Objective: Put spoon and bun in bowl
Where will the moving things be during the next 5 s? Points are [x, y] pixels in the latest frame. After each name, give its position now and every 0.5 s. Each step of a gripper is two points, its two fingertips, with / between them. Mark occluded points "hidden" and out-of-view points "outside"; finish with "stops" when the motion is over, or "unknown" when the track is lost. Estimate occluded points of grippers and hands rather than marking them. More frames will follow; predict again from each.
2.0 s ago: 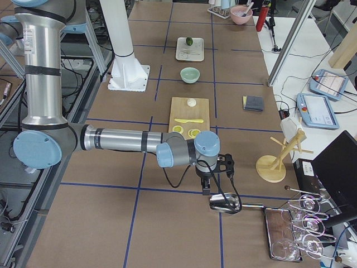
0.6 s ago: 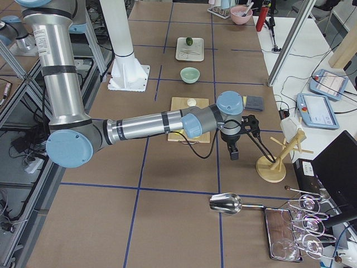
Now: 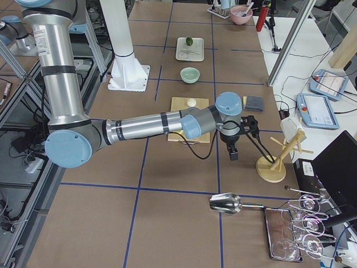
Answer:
white spoon: [190, 52] [190, 52] [190, 52] [190, 52] [190, 52] [190, 52] [190, 52] [190, 57] [190, 62] [191, 67] [189, 70]
left gripper: outside outside [195, 50]/[195, 47] [195, 53]/[195, 50] [194, 54]/[194, 51] [194, 54]/[194, 51] [195, 53]/[195, 51] [195, 57]/[195, 56] [196, 62]/[196, 61] [196, 67]/[196, 65] [194, 71]/[194, 70]
right gripper: [234, 160]/[233, 155] [233, 167]/[232, 162] [232, 171]/[231, 166] stops

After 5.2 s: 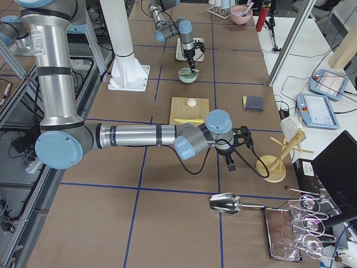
white bun: [191, 102] [191, 102] [191, 102] [191, 102] [191, 102] [191, 102] [191, 102] [191, 102] [191, 102] [191, 94] [191, 85]
left gripper: [193, 73]/[193, 71] [194, 66]/[194, 63] [208, 39]/[209, 37] outside outside outside outside outside outside outside outside
right gripper: [232, 170]/[231, 165] [232, 168]/[231, 163] [233, 148]/[232, 144] [227, 129]/[226, 125] [218, 111]/[218, 107] [206, 98]/[207, 95] [196, 103]/[197, 100] [192, 105]/[194, 102] [190, 105]/[191, 102] [189, 96]/[190, 93] [189, 87]/[190, 84]

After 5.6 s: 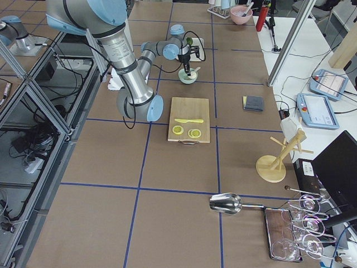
right gripper: [189, 76]/[190, 73] [192, 77]/[193, 74] [196, 77]/[197, 74] [200, 86]/[201, 82] [207, 125]/[208, 121] [215, 164]/[214, 159] [213, 180]/[212, 175] [207, 187]/[207, 182] [203, 190]/[203, 185] stops

